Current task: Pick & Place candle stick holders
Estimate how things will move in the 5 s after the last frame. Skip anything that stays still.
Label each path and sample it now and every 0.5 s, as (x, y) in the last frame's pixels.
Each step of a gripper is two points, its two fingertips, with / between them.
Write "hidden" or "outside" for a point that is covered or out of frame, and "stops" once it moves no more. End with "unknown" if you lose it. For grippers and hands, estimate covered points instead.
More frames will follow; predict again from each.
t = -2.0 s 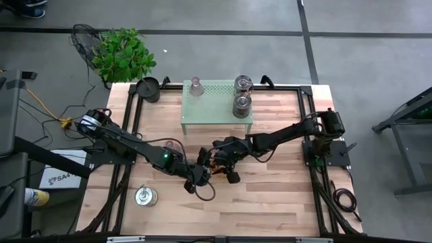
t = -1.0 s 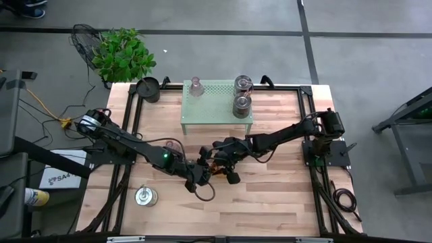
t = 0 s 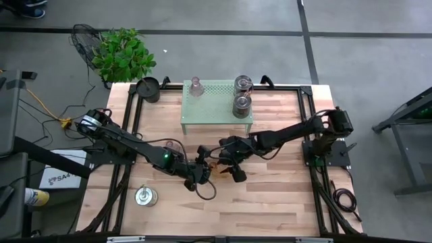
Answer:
amber glass candle holder: (217, 168) (215, 161) (212, 138) (207, 114) (200, 104) (197, 104) (202, 101) (211, 97) (212, 96) (211, 96) (208, 97)
robot's left gripper: (212, 167)/(212, 168) (210, 160)/(210, 161) (210, 134)/(210, 135) (205, 105)/(205, 106) (193, 99)/(194, 99) (191, 98)/(192, 98) (198, 96)/(198, 96) (209, 90)/(209, 90) stops
robot's right gripper: (220, 173)/(217, 165) (231, 164)/(230, 156) (239, 162)/(238, 155) stops

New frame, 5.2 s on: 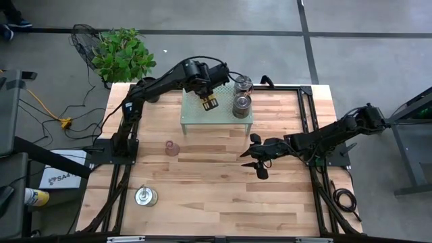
amber glass candle holder: (207, 99) (203, 100) (206, 103) (207, 104) (203, 100) (195, 108) (193, 111) (191, 105) (192, 102) stops
robot's left gripper: (205, 89)/(205, 90) (203, 91)/(204, 92) (204, 93)/(204, 93) (208, 99)/(208, 100) (200, 91)/(200, 92) (189, 100)/(189, 100) (191, 103)/(191, 103) (189, 96)/(189, 97) (190, 95)/(190, 96) stops

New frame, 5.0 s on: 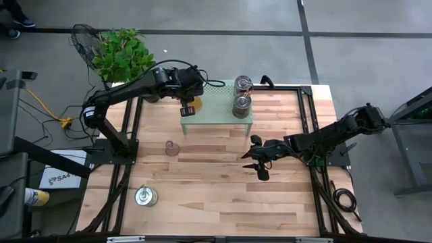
robot's left gripper: (192, 95)/(192, 95) (193, 94)/(193, 96) (195, 91)/(195, 95) (195, 84)/(196, 93) (180, 112)/(182, 121) (156, 154)/(161, 161) (136, 180)/(143, 184) (134, 190)/(142, 193) (133, 190)/(140, 193) (136, 191)/(140, 193) (138, 194)/(138, 194)

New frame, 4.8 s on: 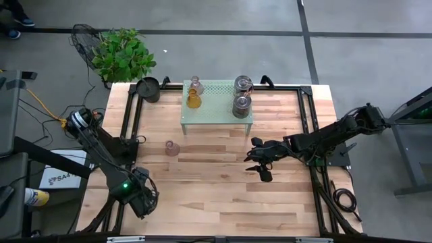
silver-grey glass candle holder: (146, 196) hidden (175, 181) (192, 173) (211, 163) (215, 163) (216, 163) (217, 163) (218, 162) (221, 161) (224, 160)
robot's left gripper: (137, 192)/(140, 194) (140, 193)/(140, 193) (163, 177)/(163, 177) (193, 159)/(193, 159) (209, 154)/(209, 154) (215, 154)/(215, 154) (216, 153)/(216, 153) (216, 152)/(216, 152) (216, 151)/(216, 151) (219, 149)/(219, 149) (209, 141)/(209, 141)
robot's right gripper: (245, 170)/(243, 162) (246, 171)/(244, 164) (246, 178)/(242, 170) (246, 181)/(240, 174) (232, 180)/(227, 174) (225, 174)/(219, 168) (225, 170)/(220, 165) (225, 168)/(221, 164) (226, 166)/(224, 164) (227, 165)/(227, 165) (232, 167)/(232, 167)

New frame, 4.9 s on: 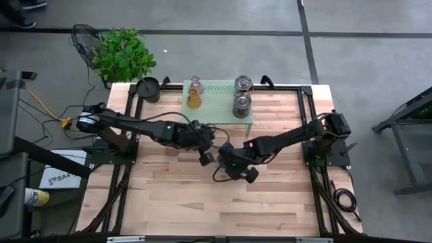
silver-grey glass candle holder: (224, 161) (223, 157) (219, 138) (218, 108) (219, 100) (222, 98) (224, 96) stops
robot's left gripper: (213, 143)/(213, 143) (190, 138)/(190, 138) (182, 145)/(182, 145) stops
robot's right gripper: (230, 167)/(230, 167) (229, 163)/(229, 163) (224, 149)/(224, 149) (221, 113)/(221, 113) (224, 95)/(224, 95) (221, 98)/(221, 98) (224, 98)/(224, 98) stops

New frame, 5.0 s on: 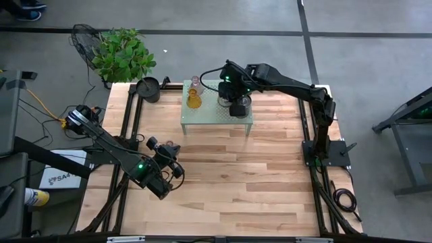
robot's left gripper: (180, 146)/(180, 147) (180, 147)/(180, 147) (180, 147)/(180, 147) (180, 147)/(180, 147) (180, 147)/(180, 147) (178, 149)/(178, 149) (169, 143)/(173, 147) (171, 141)/(176, 144) (172, 142)/(176, 145) stops
robot's right gripper: (227, 98)/(227, 98) (227, 99)/(227, 96) (227, 97)/(226, 91) (238, 102)/(238, 96) (254, 116)/(254, 110) (253, 138)/(253, 132) (256, 147)/(256, 142) stops

